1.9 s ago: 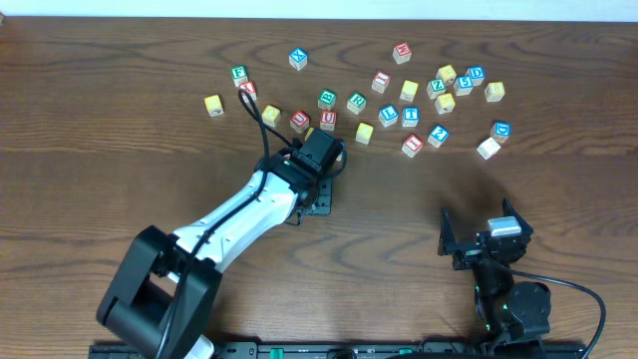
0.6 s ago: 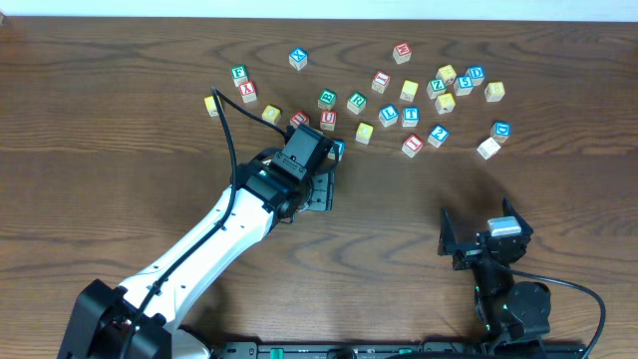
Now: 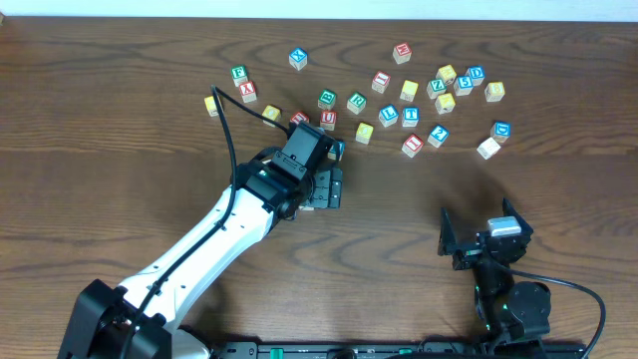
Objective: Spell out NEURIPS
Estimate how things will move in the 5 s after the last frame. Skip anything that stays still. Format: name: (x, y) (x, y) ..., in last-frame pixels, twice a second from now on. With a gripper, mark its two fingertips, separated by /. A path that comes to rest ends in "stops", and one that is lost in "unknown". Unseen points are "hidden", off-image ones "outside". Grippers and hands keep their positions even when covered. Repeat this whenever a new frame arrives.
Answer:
left gripper: (288, 198)/(327, 199) (286, 164)/(327, 161) (284, 129)/(328, 123) (283, 110)/(327, 100) (283, 116)/(325, 102) (282, 121)/(322, 104) (282, 125)/(320, 105) (282, 126)/(319, 105) (283, 128)/(317, 107) (284, 133)/(316, 110) (285, 134)/(314, 113)

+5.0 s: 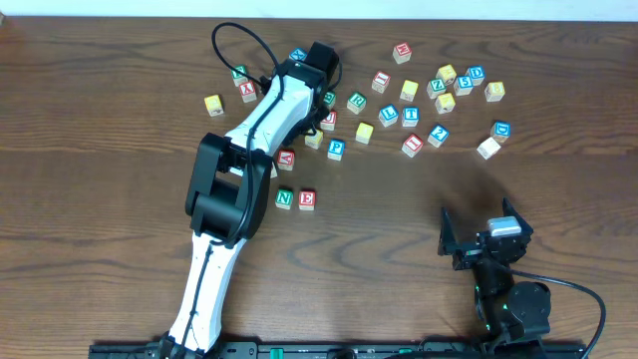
left gripper: (285, 134)/(314, 113) (290, 130)/(310, 115) (293, 128)/(307, 117) (292, 125)/(307, 114) (293, 122)/(311, 116) (309, 147)/(327, 146) (348, 189)/(366, 192) (356, 200)/(374, 203) (351, 205)/(369, 208) (336, 205)/(354, 206) (335, 206)/(353, 207)

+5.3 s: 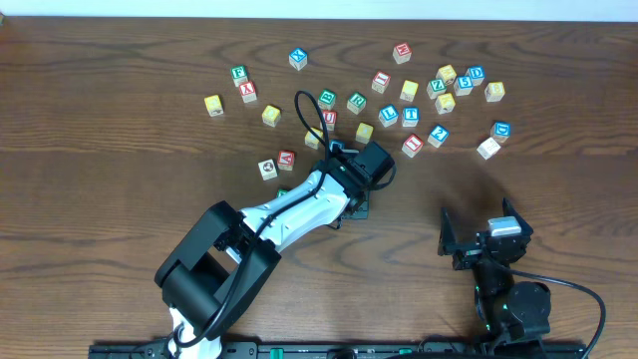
left gripper: (335, 206)/(353, 207) (335, 206)/(353, 207) (332, 205)/(350, 206) (326, 202)/(344, 203) (319, 198)/(337, 199) (313, 196)/(330, 196) stops

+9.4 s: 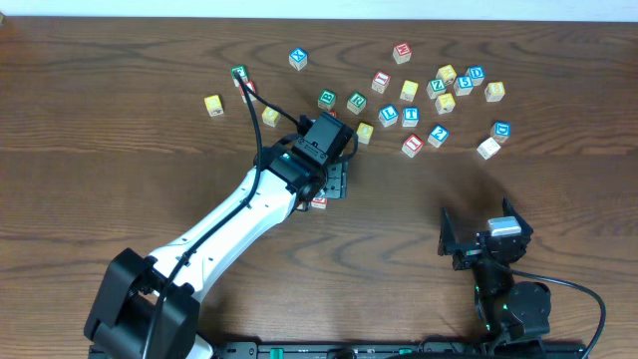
left gripper: (306, 191)/(334, 193) (302, 190)/(338, 193) (298, 187)/(342, 192) (295, 166)/(342, 175) (307, 132)/(351, 148) (324, 108)/(362, 131) (330, 98)/(367, 123) (333, 95)/(369, 121) stops

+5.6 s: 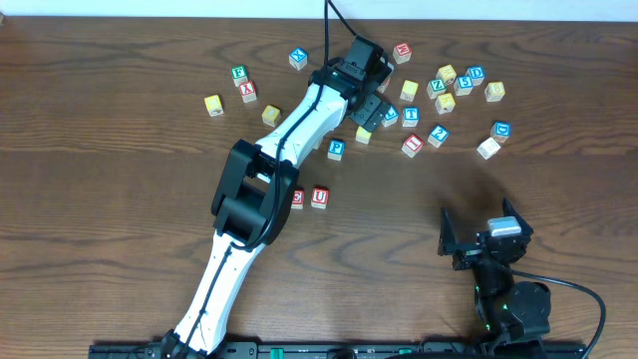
left gripper: (338, 94)/(373, 122) (338, 94)/(373, 122) (338, 94)/(372, 122) (343, 97)/(368, 117) (348, 99)/(364, 112) (349, 100)/(363, 111) (349, 100)/(363, 111) (350, 88)/(365, 98) (327, 97)/(344, 104) (339, 138)/(357, 144) (351, 180)/(369, 183)

